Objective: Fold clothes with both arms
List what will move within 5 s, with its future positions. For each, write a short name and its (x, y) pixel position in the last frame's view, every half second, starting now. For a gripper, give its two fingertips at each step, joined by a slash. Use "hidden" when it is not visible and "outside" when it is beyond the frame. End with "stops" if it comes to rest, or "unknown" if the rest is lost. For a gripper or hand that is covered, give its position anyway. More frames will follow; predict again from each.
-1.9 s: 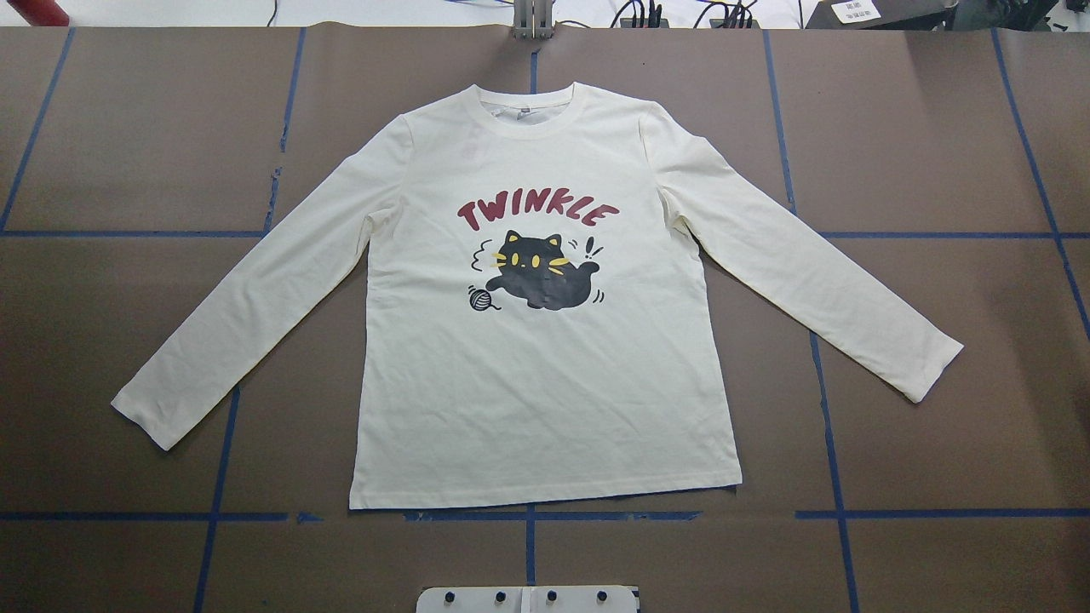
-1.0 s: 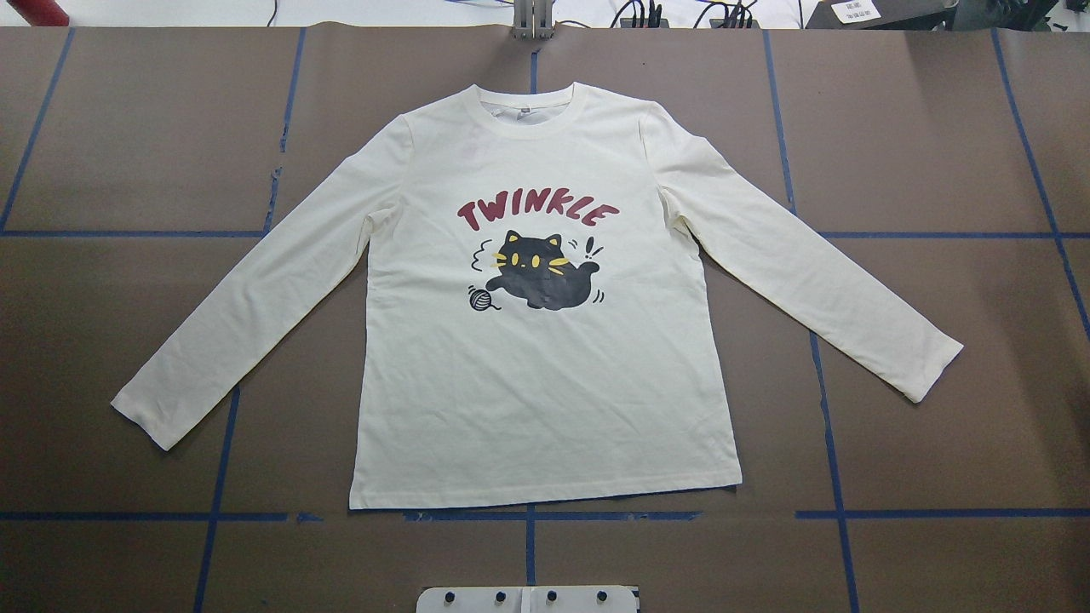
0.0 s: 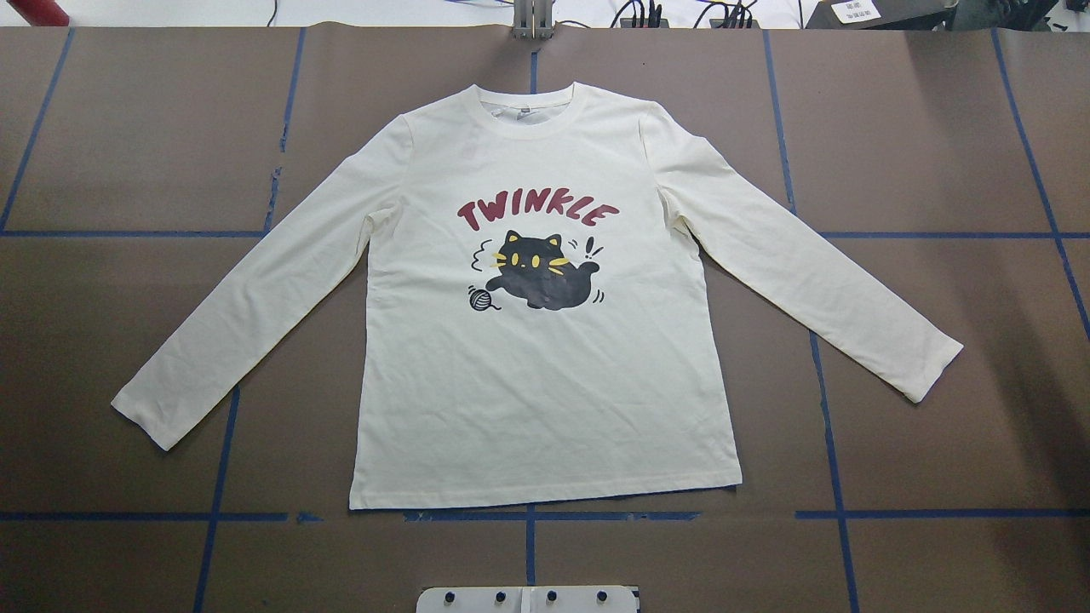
robot's right gripper: outside outside (1039, 150)/outside (959, 213)/(1011, 223) (937, 301)/(977, 313) (930, 330)/(961, 338) (942, 338)/(973, 346) (943, 339)/(966, 345) (946, 337)/(947, 337) (924, 315)/(925, 315) (824, 222)/(824, 222)

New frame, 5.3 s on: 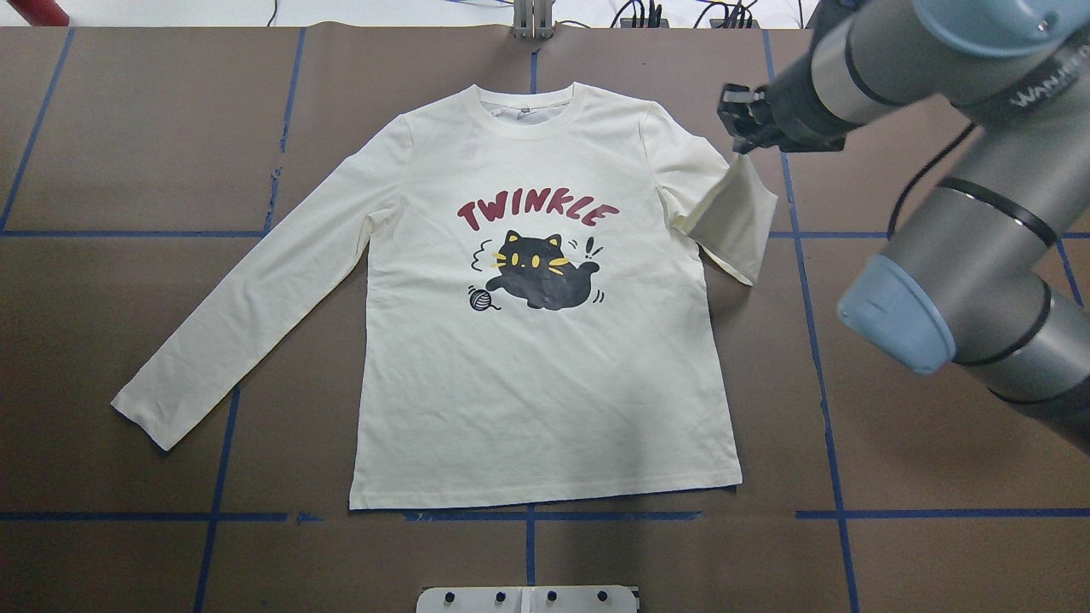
robot's left gripper: outside outside outside outside outside outside outside/(26, 212) (65, 299)/(112, 337) (147, 394)/(194, 431) (158, 417)/(193, 444) (165, 423)/(184, 437)
robot's right gripper: (736, 143)/(737, 143) (559, 25)/(559, 26) (430, 143)/(431, 143) (383, 158)/(383, 158) (337, 131)/(373, 140) (358, 63)/(432, 80) (537, 28)/(613, 30) (737, 57)/(807, 46) (865, 110)/(933, 95) (882, 121)/(951, 106) (883, 122)/(951, 106)

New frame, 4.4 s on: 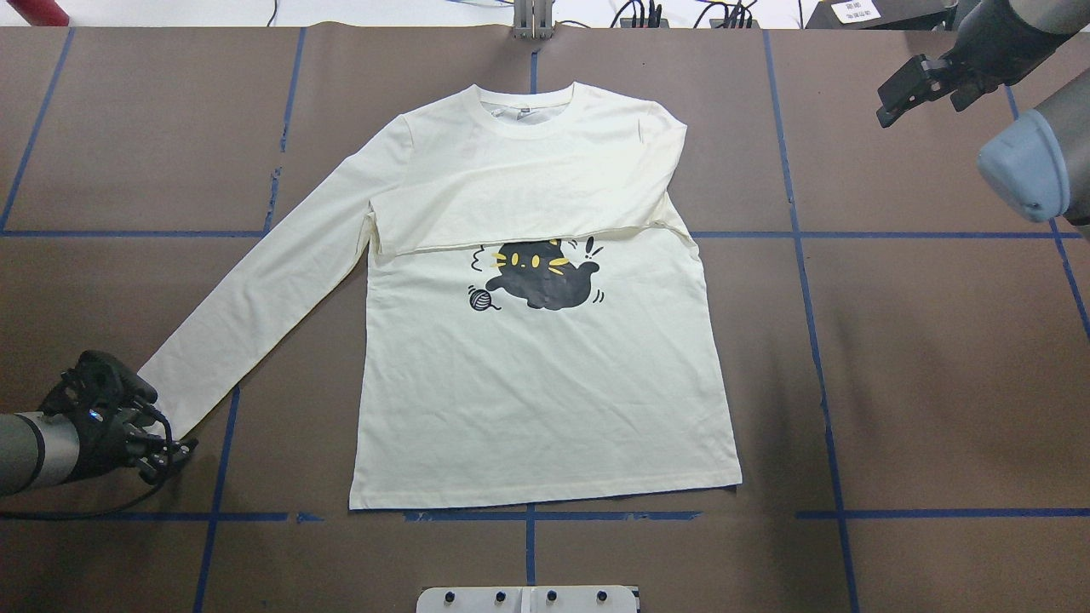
cream long-sleeve cat shirt: (502, 301) (504, 301) (505, 300) (511, 299) (520, 298) (530, 296) (538, 298) stops
robot's left gripper: (157, 416)/(194, 445) (166, 423)/(184, 437) (168, 423)/(169, 424) (158, 322)/(160, 323) (225, 174)/(227, 175) (366, 62)/(368, 63) (531, 57)/(533, 58) (598, 141)/(599, 142) (642, 161)/(644, 162) (641, 160)/(686, 173) (596, 133)/(661, 151)
robot's right gripper: (882, 121)/(950, 106) (883, 121)/(951, 106) (883, 123)/(951, 107) (905, 138)/(973, 123) (982, 157)/(1046, 136) (1007, 166)/(1070, 144) (1015, 164)/(1080, 143) (1017, 164)/(1082, 144) (1018, 165)/(1083, 145) (1010, 157)/(1074, 136) (941, 147)/(1001, 128)

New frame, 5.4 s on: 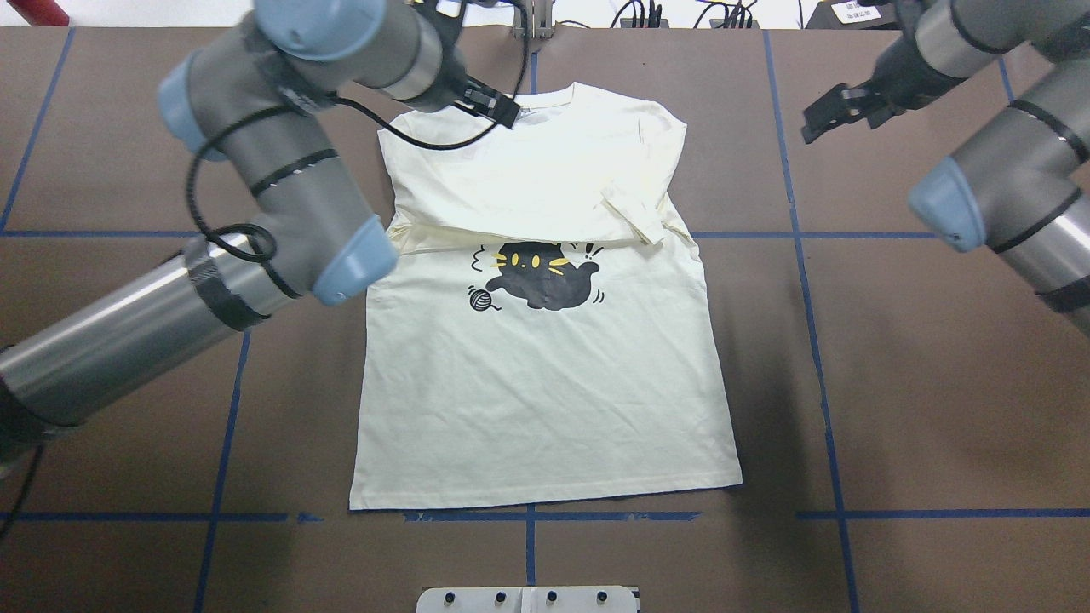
robot's left gripper: (449, 90)/(510, 118) (331, 50)/(385, 92) (315, 48)/(370, 92) (318, 48)/(374, 91) (319, 50)/(376, 92) (319, 51)/(376, 93) (316, 57)/(372, 98) (315, 62)/(371, 103) (317, 71)/(373, 110) (322, 90)/(379, 124) (357, 177)/(418, 193)
robot's right gripper: (811, 137)/(870, 123) (669, 134)/(727, 126) (584, 156)/(637, 152) (569, 191)/(615, 182) (587, 206)/(624, 194) (603, 201)/(621, 194) (620, 186)/(621, 186) (659, 177)/(659, 177) (663, 175)/(690, 158) (648, 155)/(704, 129) (663, 181)/(728, 177)

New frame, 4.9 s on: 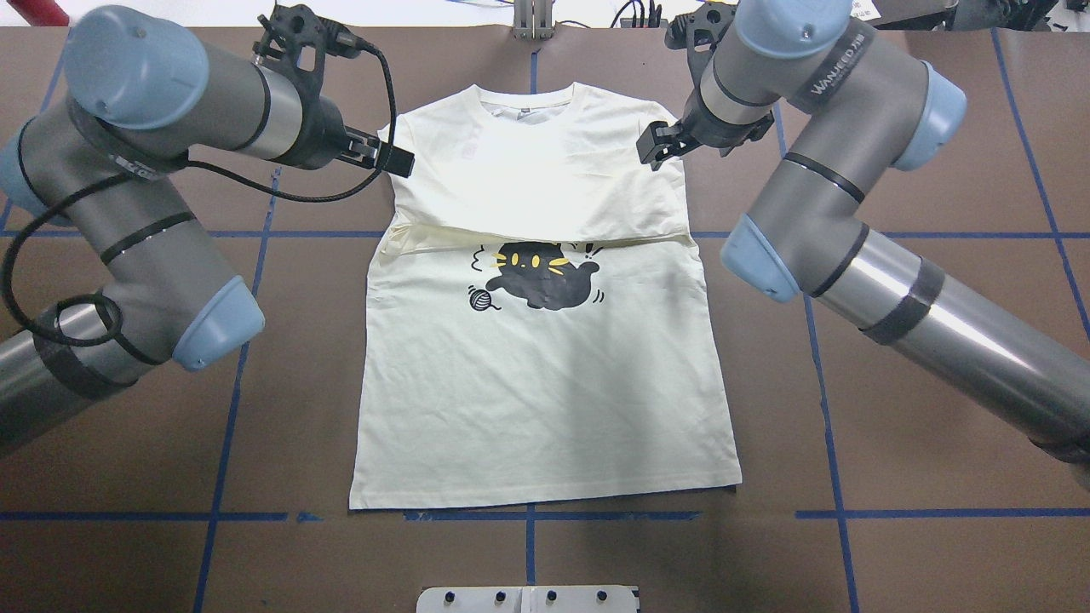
robot's left gripper: (348, 147)/(408, 168) (366, 262)/(426, 265) (378, 357)/(429, 354) (388, 433)/(415, 428) (370, 470)/(400, 465) (350, 486)/(381, 482) (352, 504)/(382, 501) (352, 504)/(381, 501) (342, 505)/(372, 502) (346, 506)/(372, 504) (357, 510)/(371, 509)
robot's right gripper: (655, 164)/(717, 152) (699, 256)/(767, 268) (709, 356)/(770, 379) (707, 416)/(764, 450) (702, 427)/(759, 463) stops

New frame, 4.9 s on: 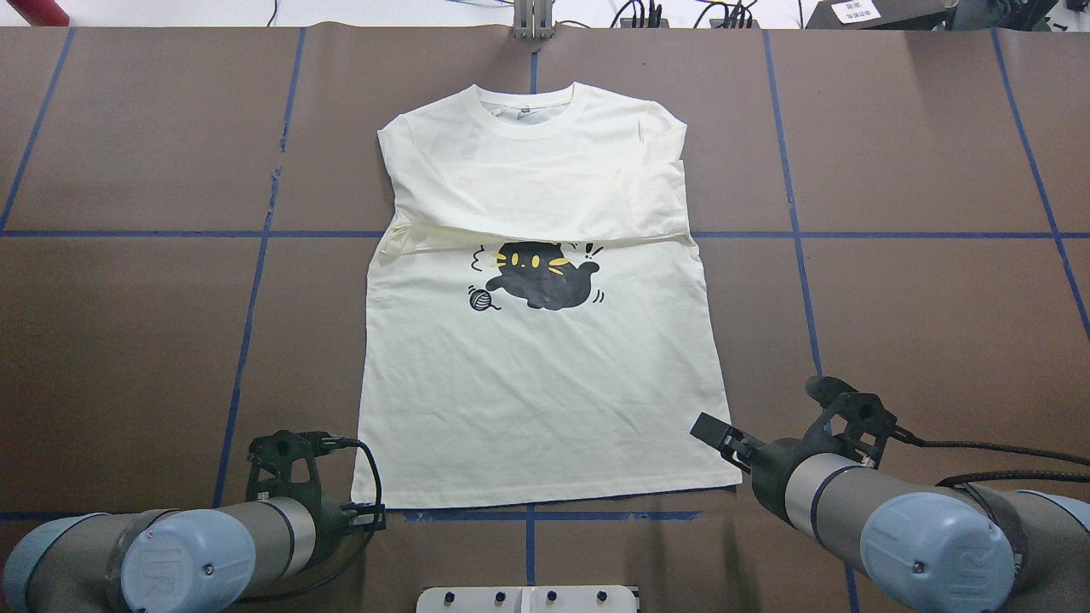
cream long-sleeve cat shirt: (540, 301) (540, 301) (540, 301) (540, 301) (540, 301) (540, 301) (540, 301) (540, 301) (540, 301) (537, 337) (534, 374)
robot's left gripper: (354, 509)/(372, 508) (366, 510)/(366, 510) (369, 503)/(369, 503) (372, 500)/(372, 500) (372, 499)/(372, 499) (373, 494)/(373, 494) (374, 492)/(374, 491) (374, 491)/(375, 491) (373, 491)/(373, 491) (357, 511)/(357, 511) (280, 550)/(280, 550)
robot's right gripper: (700, 427)/(758, 463) (700, 427)/(758, 463) (703, 427)/(760, 462) (714, 438)/(767, 469) (725, 471)/(769, 493) (719, 470)/(755, 488) (722, 464)/(752, 479) (712, 460)/(734, 471) (726, 457)/(728, 458) (737, 447)/(738, 447) (801, 464)/(803, 465)

